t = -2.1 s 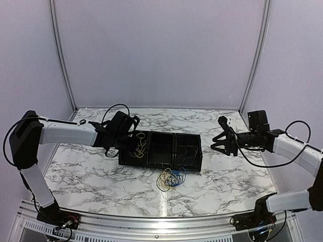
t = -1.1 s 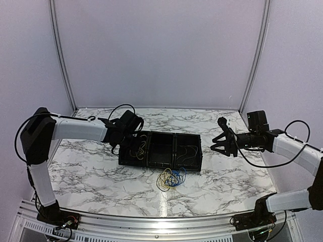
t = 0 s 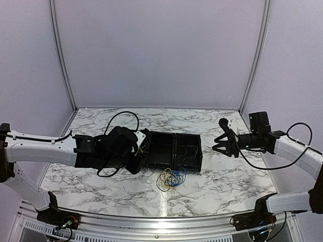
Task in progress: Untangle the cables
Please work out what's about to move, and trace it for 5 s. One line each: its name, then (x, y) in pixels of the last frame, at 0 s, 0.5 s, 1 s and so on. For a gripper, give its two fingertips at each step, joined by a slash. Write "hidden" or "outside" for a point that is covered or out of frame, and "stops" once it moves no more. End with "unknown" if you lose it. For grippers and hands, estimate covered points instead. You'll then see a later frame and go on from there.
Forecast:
yellow cable: (167, 179) (167, 179) (167, 179) (168, 179) (170, 170) (170, 169) (169, 167) (171, 163) (191, 135) (212, 99) (200, 137)
blue cable: (175, 178) (175, 178) (175, 178) (175, 178) (175, 180) (174, 181) (174, 182) (175, 185) (175, 191) (175, 196) (175, 196)
thin black cable: (167, 181) (167, 181) (167, 181) (167, 181) (168, 181) (168, 181) (168, 182) (170, 184) (173, 186) stops
robot's left gripper: (139, 155)/(147, 161) (143, 162)/(151, 167) (159, 172)/(167, 175) (165, 175)/(166, 175) (171, 154)/(171, 154) (172, 154)/(173, 155) (169, 152)/(169, 152) (166, 147)/(171, 151) (176, 169)/(179, 171) (170, 183)/(171, 184) (163, 172)/(167, 175)
robot's right gripper: (213, 148)/(215, 141) (213, 149)/(215, 142) (205, 158)/(206, 151) (205, 159)/(206, 152) (193, 146)/(192, 136) (177, 162)/(174, 153) (171, 155)/(171, 155) (173, 153)/(173, 153) (184, 107)/(184, 107) (219, 64)/(219, 64) (205, 109)/(204, 109)

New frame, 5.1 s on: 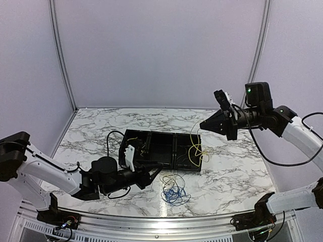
yellow cable: (197, 148) (195, 152) (194, 156) (186, 155) (164, 156) (146, 149) (133, 137) (132, 138) (136, 144) (137, 147) (137, 149)
robot's left gripper: (157, 164)/(162, 167) (175, 139)/(185, 144) (188, 146)/(189, 147) (171, 145)/(171, 145) (157, 138)/(157, 138) (142, 128)/(142, 128) (120, 113)/(120, 113) (128, 121)/(129, 121) (138, 133)/(139, 133) (135, 136)/(136, 136) (135, 139)/(138, 141)
robot's right gripper: (201, 126)/(201, 126) (198, 133)/(198, 132) (198, 137)/(198, 137) (195, 137)/(195, 136) (206, 131)/(208, 128) (204, 138)/(206, 133) (204, 140)/(207, 135) stops

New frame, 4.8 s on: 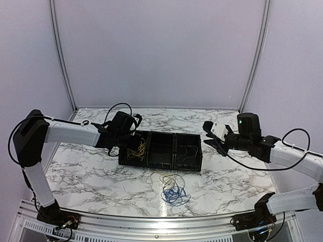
yellow cable: (166, 180) (166, 180) (166, 180) (166, 178) (168, 169) (170, 160) (175, 150) (180, 150) (183, 146) (176, 147) (174, 152)
robot's left gripper: (137, 140)/(138, 140) (128, 126)/(136, 129) (136, 167)/(145, 173) (144, 181)/(153, 187) (151, 183)/(153, 185) (161, 164)/(161, 164) (166, 127)/(166, 127) (170, 130)/(170, 130) (168, 120)/(168, 120) (164, 113)/(164, 113) (144, 125)/(157, 131)
robot's right gripper: (205, 141)/(207, 136) (205, 141)/(207, 136) (204, 144)/(206, 138) (204, 145)/(206, 140) (204, 145)/(206, 140) (200, 150)/(203, 142) (173, 134)/(173, 118) (169, 146)/(169, 138) (171, 150)/(173, 143) (175, 144)/(175, 144) (177, 139)/(177, 139)

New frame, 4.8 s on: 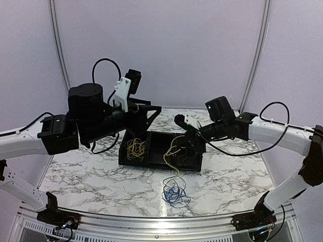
yellow cable: (173, 153) (176, 150) (179, 149) (181, 150) (182, 138) (181, 127) (179, 128) (179, 132) (180, 136) (176, 134) (154, 131)
robot's left gripper: (150, 105)/(161, 110) (147, 140)/(159, 143) (162, 138)/(169, 137) (176, 152)/(181, 151) (170, 162)/(173, 161) (152, 159)/(158, 159) (125, 161)/(134, 162) (135, 131)/(146, 132) (167, 127)/(177, 125) (177, 127)/(177, 127) (144, 116)/(144, 116)
robot's right gripper: (177, 144)/(177, 144) (178, 136)/(178, 136) (179, 136)/(179, 136) (179, 136)/(179, 136) (185, 111)/(185, 111) (188, 115)/(188, 115) (194, 101)/(194, 101) (190, 116)/(190, 116) (182, 125)/(182, 125) (181, 128)/(182, 123) (204, 124)/(206, 109)

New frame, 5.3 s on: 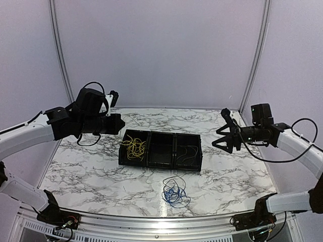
black three-compartment bin: (160, 150) (160, 150) (160, 150) (158, 151) (158, 155) (159, 159) (158, 157) (154, 150) stops
yellow cable: (136, 149) (136, 149) (136, 149) (133, 151) (134, 148) (136, 145) (134, 145) (129, 144) stops
yellow cable: (136, 148) (136, 148) (136, 148) (133, 150) (134, 148) (136, 145) (135, 144) (130, 143) stops
yellow cable: (129, 136) (133, 139) (136, 143) (134, 148) (135, 146) (138, 143) (136, 142) (131, 141) stops
blue cable: (175, 196) (175, 196) (175, 196) (175, 196) (173, 199) (171, 203) (171, 203) (171, 203) (171, 203) (171, 202) (173, 200)
thin black cable: (175, 189) (175, 189) (175, 189) (175, 189) (171, 193) (168, 197) (168, 197) (168, 197) (168, 197) (168, 193) (170, 181)
thin grey cable: (187, 154) (187, 154) (187, 154) (185, 154) (182, 163) (179, 172) (179, 169) (179, 159) stops
robot's left gripper: (124, 124)/(124, 124) (127, 132)/(128, 132) (134, 135)/(134, 135) (131, 147)/(134, 147) (120, 129)/(138, 129) (108, 116)/(129, 121) (104, 141)/(123, 146) (137, 158)/(147, 163) (156, 180)/(162, 187) (161, 185)/(162, 187) (163, 165)/(164, 166)
robot's right gripper: (213, 143)/(217, 132) (212, 146)/(217, 136) (211, 147)/(216, 137) (211, 148)/(216, 138) (211, 148)/(216, 138) (209, 154)/(212, 142) (200, 164)/(202, 151) (207, 143)/(213, 134) (211, 151)/(215, 140) (210, 152)/(214, 142) (191, 151)/(190, 137)

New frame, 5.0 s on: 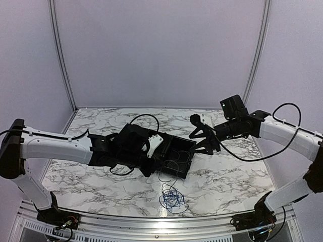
blue cable: (173, 200) (173, 197) (174, 195) (174, 192) (174, 188) stops
thin black cable: (170, 181) (170, 176) (168, 169) (169, 154) (177, 126) (185, 106) (196, 92) (196, 94) (192, 111) (187, 131) (182, 145)
robot's left gripper: (163, 165)/(164, 166) (163, 159)/(163, 159) (149, 161)/(156, 167) (160, 171)/(168, 179) (171, 174)/(175, 176) (170, 178)/(173, 180) (169, 183)/(173, 185) (165, 170)/(181, 179) (135, 143)/(155, 154) (101, 135)/(125, 135) (103, 124)/(128, 125)
robot's right gripper: (191, 151)/(190, 137) (174, 169)/(170, 157) (167, 158)/(167, 158) (165, 150)/(165, 150) (171, 116)/(171, 116) (187, 79)/(187, 79) (215, 43)/(215, 43) (204, 74)/(204, 74) (200, 90)/(200, 90) (194, 114)/(194, 114) (182, 144)/(182, 144)

